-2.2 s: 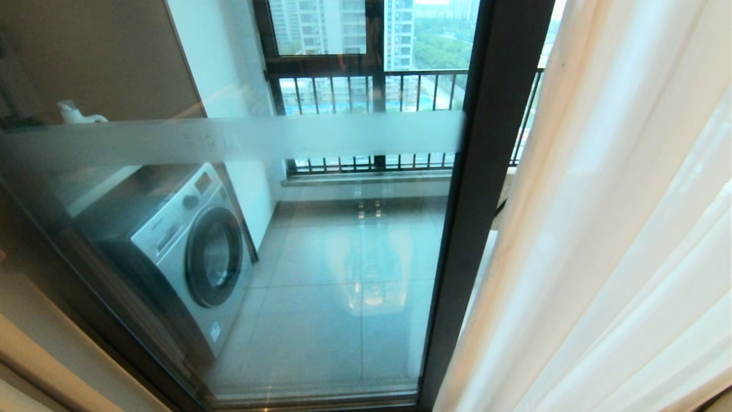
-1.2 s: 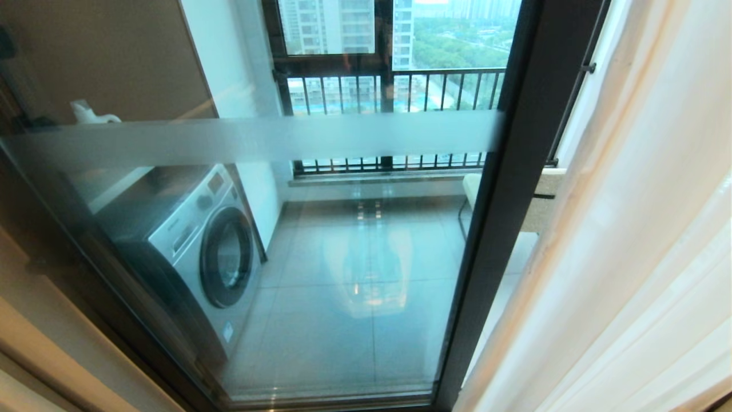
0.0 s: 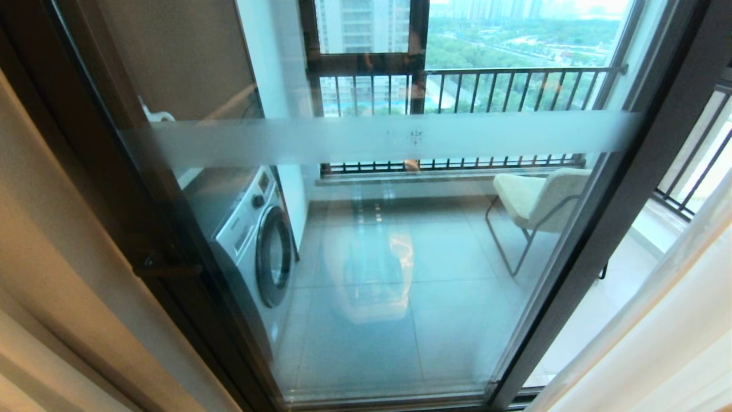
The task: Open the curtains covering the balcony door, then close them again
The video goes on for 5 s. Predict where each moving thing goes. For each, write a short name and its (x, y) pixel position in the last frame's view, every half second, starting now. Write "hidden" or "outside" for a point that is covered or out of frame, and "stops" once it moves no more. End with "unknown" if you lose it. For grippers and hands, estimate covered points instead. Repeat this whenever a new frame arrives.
sheer curtain with beige edge: (48, 350) (53, 340) (58, 330) (60, 325) stops

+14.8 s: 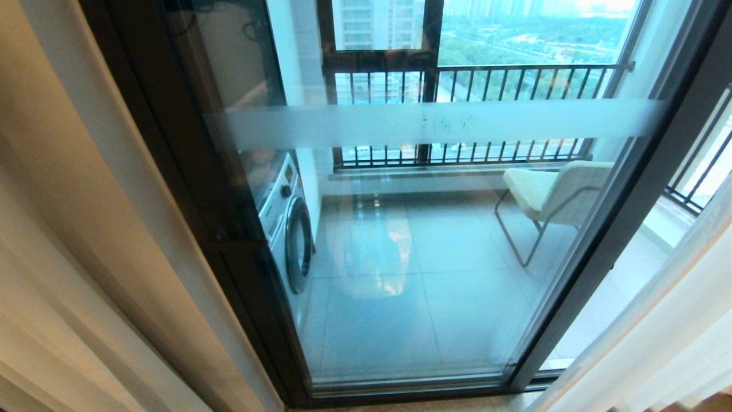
sheer curtain with beige edge: (63, 323) (63, 323) (63, 323) (63, 323) (63, 323) (63, 323) (63, 323) (64, 321) (69, 315) (79, 298) (90, 275)

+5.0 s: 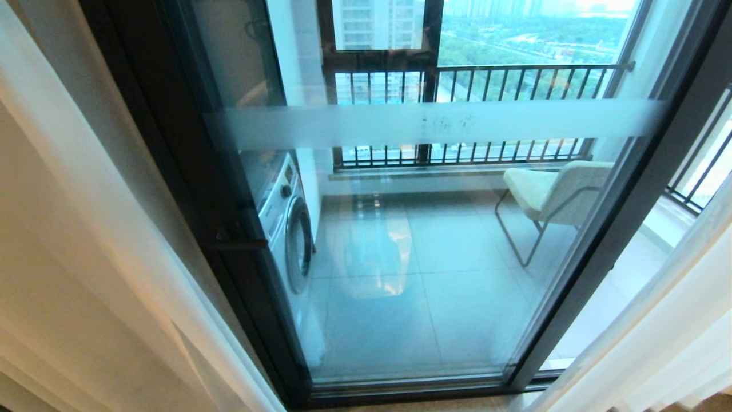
sheer curtain with beige edge: (90, 275) (97, 267) (103, 260) (98, 261) (93, 261) (97, 258) stops

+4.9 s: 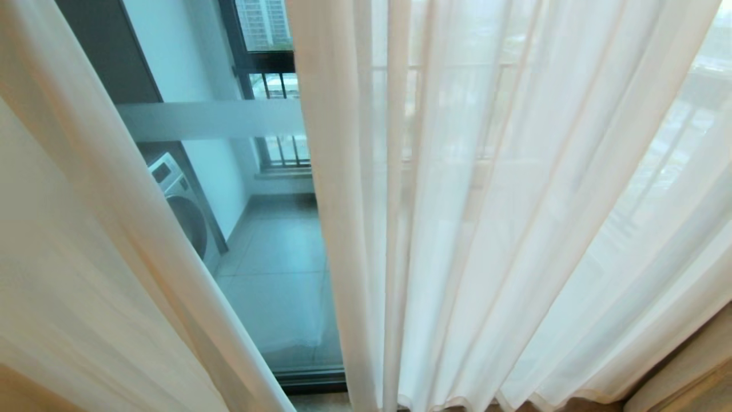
sheer curtain with beige edge: (99, 254) (99, 254) (100, 256) (101, 258) (99, 255) (109, 243) (129, 227) (150, 218) (177, 211) (213, 204) (224, 203)

